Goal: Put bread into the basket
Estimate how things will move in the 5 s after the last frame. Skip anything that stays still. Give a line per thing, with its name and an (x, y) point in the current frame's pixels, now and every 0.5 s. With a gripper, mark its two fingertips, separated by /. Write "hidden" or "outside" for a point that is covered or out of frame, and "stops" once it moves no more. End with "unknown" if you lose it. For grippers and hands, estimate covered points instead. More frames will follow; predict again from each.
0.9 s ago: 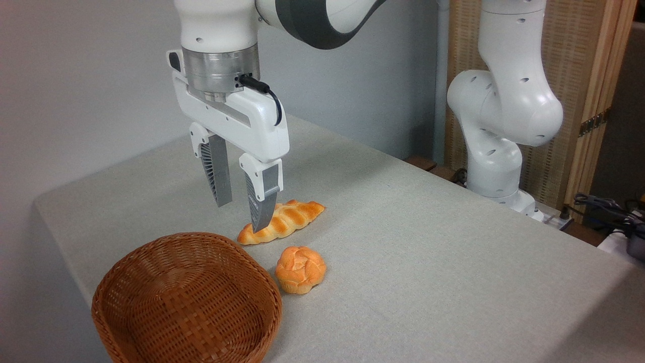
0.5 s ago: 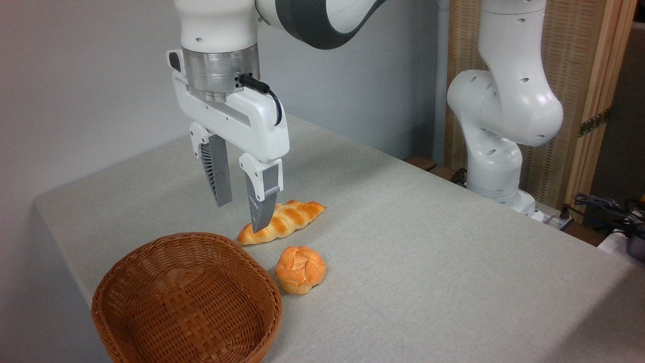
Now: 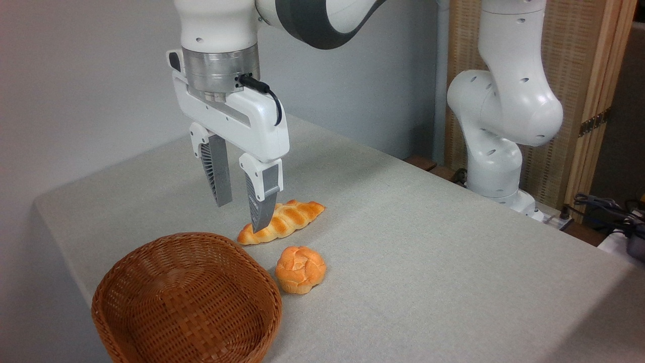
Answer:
round orange bread roll: (300, 269) (300, 269) (300, 269) (300, 269) (301, 269) (302, 270) (304, 270) (302, 265) (299, 256) (277, 238) (239, 257)
robot gripper: (225, 205)/(259, 231) (224, 204)/(258, 230) (237, 209)/(271, 234) (256, 223)/(289, 249) (275, 244)/(304, 270) (282, 253)/(307, 273) (289, 261)/(309, 277) (289, 257)/(307, 271) (285, 246)/(302, 259) (264, 228)/(281, 241) (228, 246)/(244, 260)

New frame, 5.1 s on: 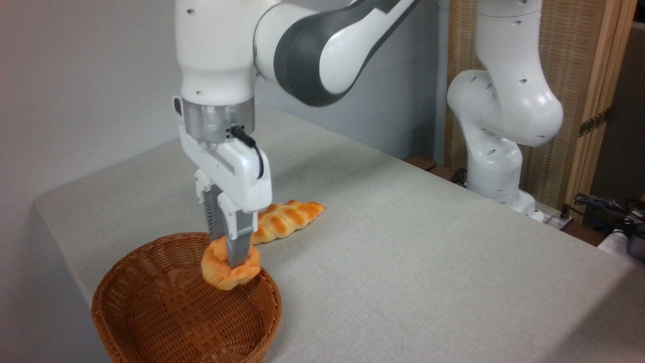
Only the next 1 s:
round orange bread roll: (231, 262) (218, 276) (206, 290)
robot gripper: (220, 251)/(236, 266) (209, 255)/(230, 276) (198, 259)/(224, 286)

